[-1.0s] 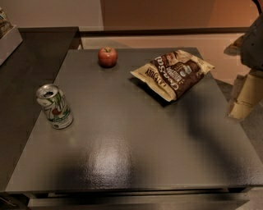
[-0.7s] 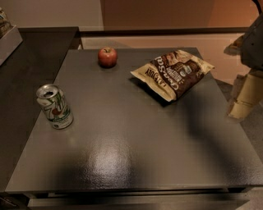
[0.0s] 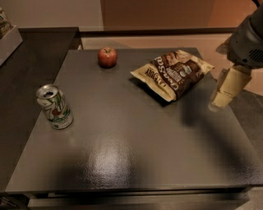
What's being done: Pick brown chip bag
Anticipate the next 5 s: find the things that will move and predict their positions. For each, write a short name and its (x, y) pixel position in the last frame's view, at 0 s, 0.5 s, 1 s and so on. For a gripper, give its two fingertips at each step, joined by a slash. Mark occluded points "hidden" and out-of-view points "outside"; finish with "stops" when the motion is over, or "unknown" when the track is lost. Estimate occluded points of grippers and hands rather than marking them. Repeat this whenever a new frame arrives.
brown chip bag: (173, 74) (173, 74) (173, 74) (173, 74) (173, 74) (173, 74) (172, 74) (171, 73) (168, 70) (168, 68) (168, 66)
robot gripper: (213, 108)/(217, 50) (203, 96)/(213, 47) (196, 87)/(210, 45) (190, 80)/(206, 44) (185, 78)/(203, 46) (184, 79)/(201, 50) (183, 80)/(199, 55) (183, 78)/(195, 60) (183, 69)/(188, 67) (185, 61)/(189, 59) (186, 52)/(189, 52)

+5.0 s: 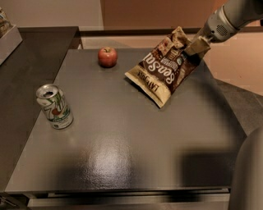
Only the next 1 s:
brown chip bag: (168, 66) (168, 56) (168, 42)
robot gripper: (186, 52)/(189, 52) (186, 39)/(190, 38) (187, 21)/(191, 20)

